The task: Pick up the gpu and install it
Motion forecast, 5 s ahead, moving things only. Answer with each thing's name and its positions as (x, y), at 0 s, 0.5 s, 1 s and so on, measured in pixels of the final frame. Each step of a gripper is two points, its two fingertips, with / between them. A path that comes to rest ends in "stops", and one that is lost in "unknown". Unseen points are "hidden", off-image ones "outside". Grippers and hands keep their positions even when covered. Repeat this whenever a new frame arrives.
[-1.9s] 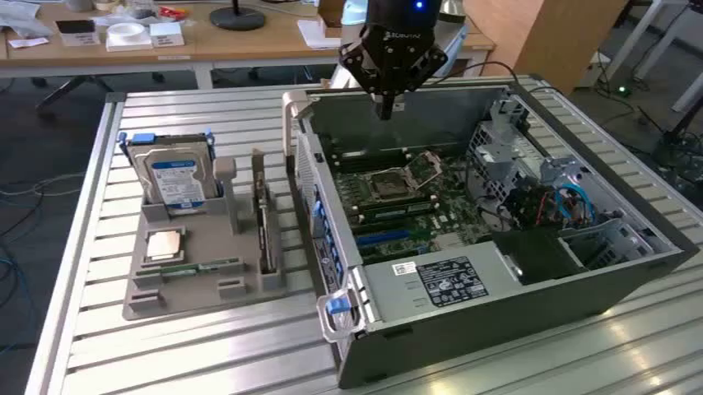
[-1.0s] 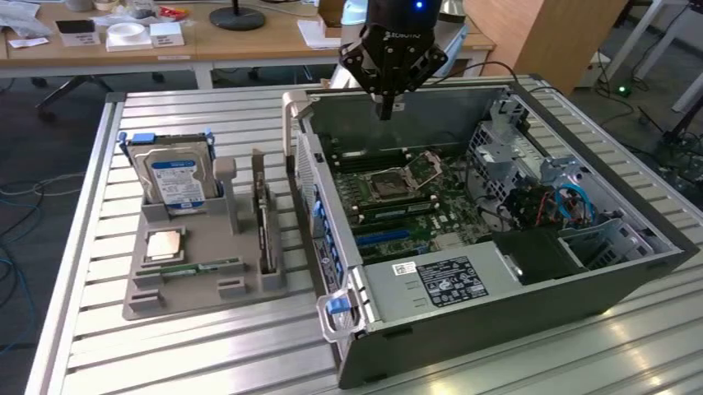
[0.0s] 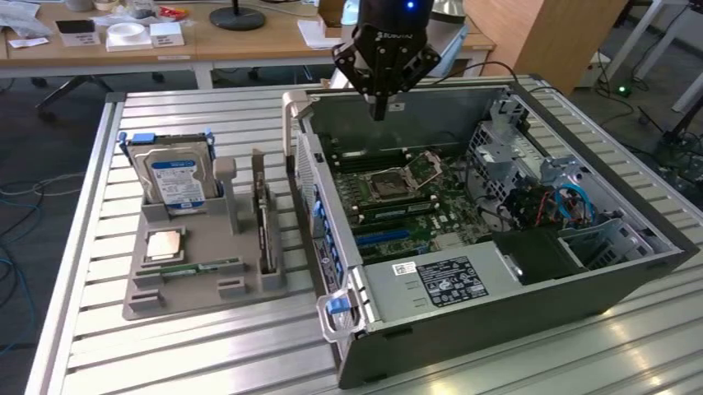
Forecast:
gripper: (376, 117)/(376, 117) (370, 118)/(369, 118) (363, 118)/(363, 118) (358, 119)/(357, 119) (352, 120)/(352, 120) (347, 120)/(347, 120) (341, 121)/(341, 121) (334, 121)/(333, 121) (325, 122)/(325, 122) (318, 122)/(317, 122) (311, 123)/(310, 123)

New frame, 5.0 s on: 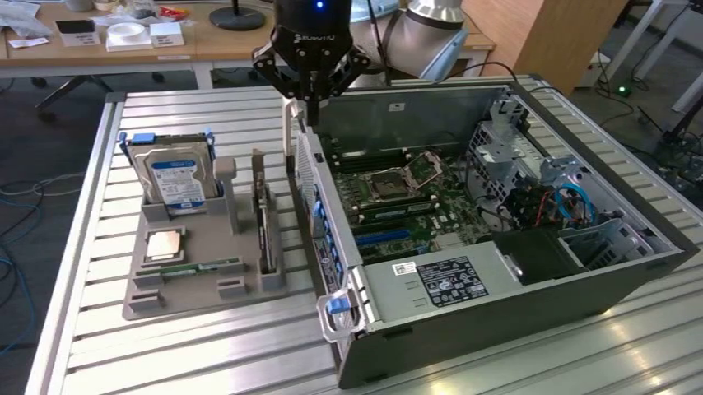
gripper: (311, 123)/(310, 123) (305, 123)/(305, 123) (299, 124)/(299, 124) (292, 124)/(291, 124) (285, 125)/(284, 125) (278, 126)/(277, 126) (271, 126)/(271, 126) stops

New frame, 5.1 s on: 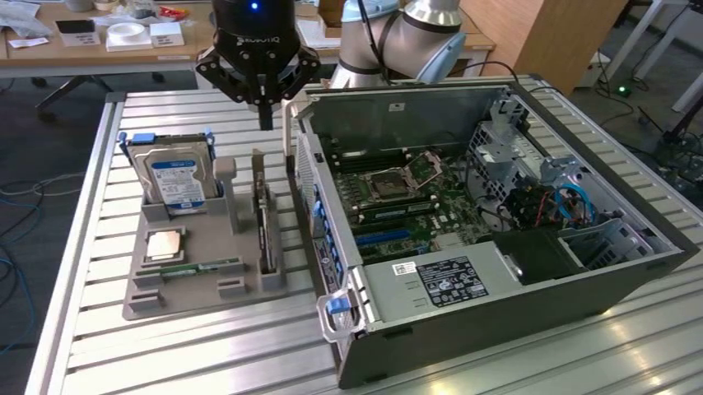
gripper: (266, 127)/(265, 127) (266, 127)/(265, 127) (266, 127)/(265, 127) (264, 127)/(264, 127) (262, 127)/(261, 127) (262, 127)/(261, 127) (261, 128)/(261, 128) (260, 131)/(259, 131) (258, 134)/(257, 134) (256, 138)/(255, 138) (254, 143)/(254, 143)

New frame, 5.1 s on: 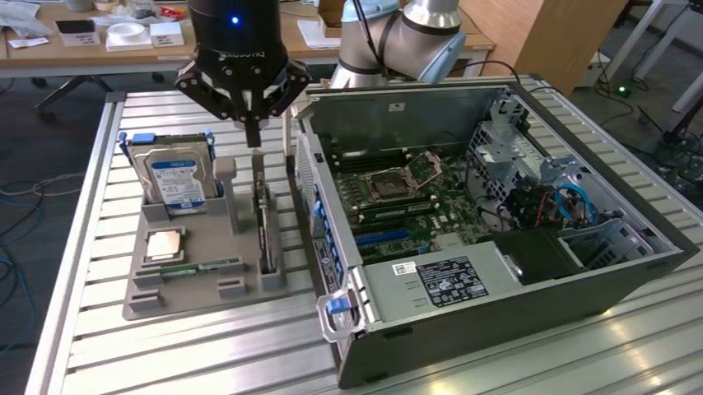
gripper: (254, 144)/(253, 144) (253, 147)/(252, 147) (251, 149)/(250, 149) (251, 152)/(250, 152) (251, 153)/(250, 153) (251, 153)/(250, 153) (251, 153)/(250, 153) (256, 153)/(245, 153) (264, 151)/(236, 153) (267, 153)/(233, 156) (268, 159)/(234, 161)

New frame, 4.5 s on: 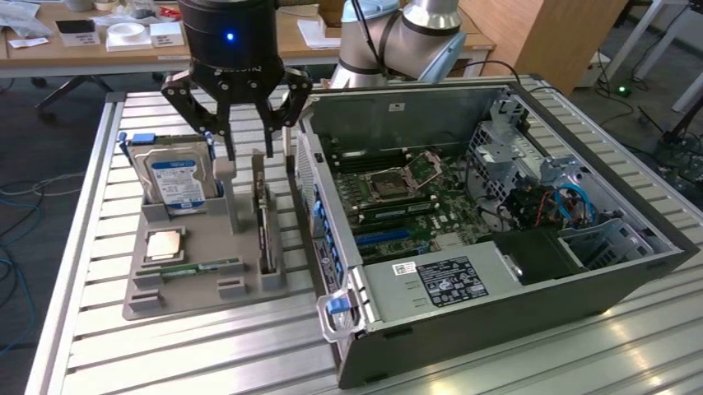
gripper: (267, 153)/(233, 156) (268, 159)/(234, 161) (268, 161)/(234, 164) (268, 165)/(235, 168) (268, 167)/(235, 170) (268, 172)/(235, 175) (268, 178)/(236, 180) (268, 182)/(237, 185) (269, 187)/(238, 190) (269, 192)/(238, 194) (269, 193)/(239, 196)

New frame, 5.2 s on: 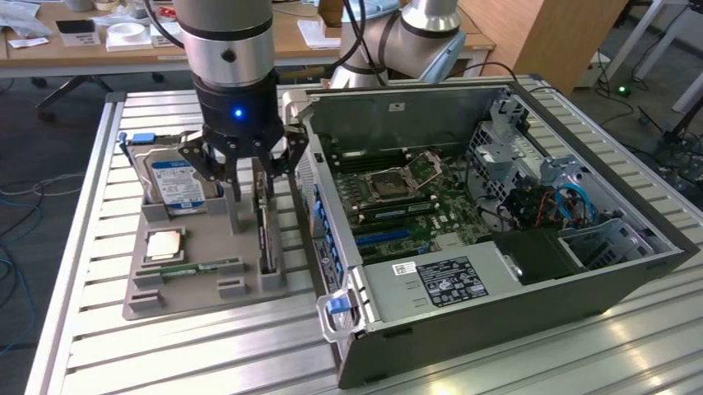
gripper: (269, 194)/(239, 197) (270, 196)/(239, 199) (270, 197)/(240, 200) (270, 200)/(241, 203) (271, 205)/(241, 208) (272, 209)/(243, 212) (272, 209)/(244, 212) (274, 211)/(245, 214) (278, 213)/(249, 217) stops

